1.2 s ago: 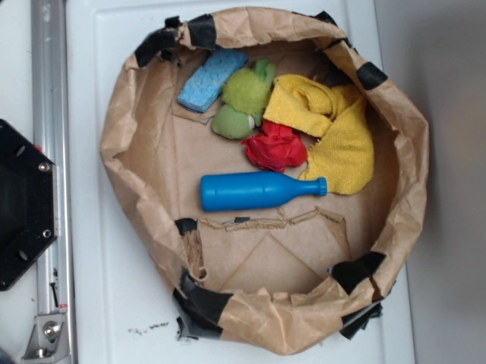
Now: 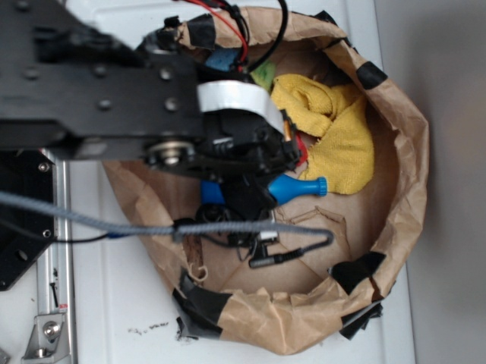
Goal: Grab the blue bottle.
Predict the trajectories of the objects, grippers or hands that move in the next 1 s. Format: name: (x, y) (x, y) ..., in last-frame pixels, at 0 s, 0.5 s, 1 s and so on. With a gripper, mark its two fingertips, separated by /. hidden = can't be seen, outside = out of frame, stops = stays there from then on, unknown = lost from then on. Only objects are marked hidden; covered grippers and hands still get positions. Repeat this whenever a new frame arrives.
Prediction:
blue plastic bottle: (258, 190) (263, 210) (274, 213)
red crumpled paper: (275, 147) (293, 152) hidden
black robot gripper: (246, 155)/(240, 214) (261, 182)/(254, 231) (273, 192)/(267, 233)

